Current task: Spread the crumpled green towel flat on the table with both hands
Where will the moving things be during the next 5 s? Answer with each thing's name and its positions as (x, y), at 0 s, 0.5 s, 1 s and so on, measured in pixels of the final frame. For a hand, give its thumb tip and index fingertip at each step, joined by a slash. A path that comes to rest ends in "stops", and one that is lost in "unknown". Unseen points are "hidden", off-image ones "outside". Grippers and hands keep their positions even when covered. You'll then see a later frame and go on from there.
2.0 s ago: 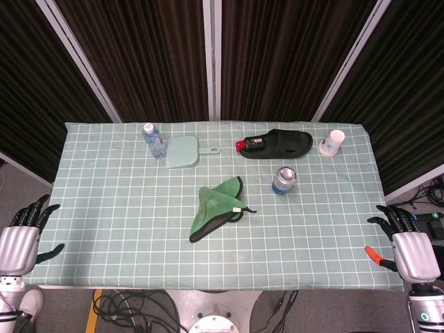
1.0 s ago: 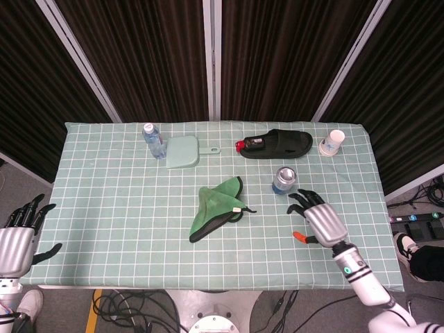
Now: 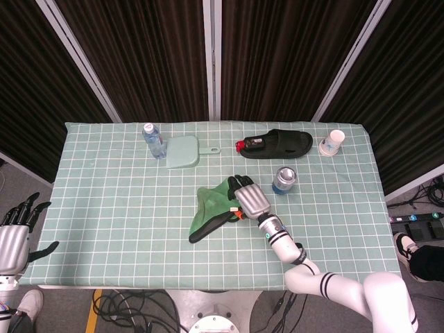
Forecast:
green towel with black trim: (217, 207) (216, 207) (214, 210) (210, 196) (200, 191) (196, 190) (196, 191) (197, 192) (192, 191) (191, 173) (194, 177)
left robot hand: (58, 242)/(50, 203) (58, 241)/(50, 202) (87, 225)/(83, 191) (129, 212)/(128, 182) (157, 216)/(158, 189) (171, 223)/(171, 200) (173, 223)/(175, 204) (170, 218)/(172, 209) (156, 203)/(158, 196) (147, 173)/(147, 167) (153, 196)/(149, 191)
right robot hand: (234, 212)/(230, 198) (234, 210)/(231, 199) (223, 203)/(221, 197) (204, 180)/(202, 172) (194, 174)/(193, 168) (190, 173)/(190, 167) (192, 175)/(192, 169) (200, 180)/(200, 173) (220, 177)/(220, 170) (226, 164)/(227, 158) (234, 182)/(235, 177)

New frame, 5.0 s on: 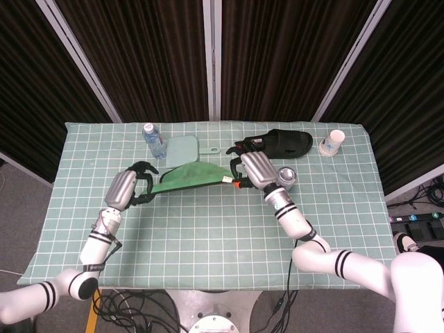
green towel with black trim: (194, 177) (198, 204) (206, 216) (210, 219) (212, 221) (212, 221) (212, 221) (212, 221) (212, 224) stops
left robot hand: (153, 196)/(149, 191) (157, 230)/(155, 225) (165, 251)/(171, 234) (164, 255)/(178, 223) (162, 242)/(172, 211) (171, 240)/(179, 228) (182, 239)/(189, 230) (189, 243)/(196, 234) (191, 262)/(198, 255) (183, 246)/(192, 237) (127, 205)/(128, 190)
right robot hand: (234, 182)/(235, 177) (246, 210)/(248, 205) (256, 232)/(254, 226) (253, 246)/(247, 222) (249, 250)/(242, 210) (252, 222)/(249, 178) (255, 221)/(253, 178) (257, 221)/(256, 177) (257, 221)/(256, 178) (265, 219)/(264, 176) (292, 217)/(291, 172)

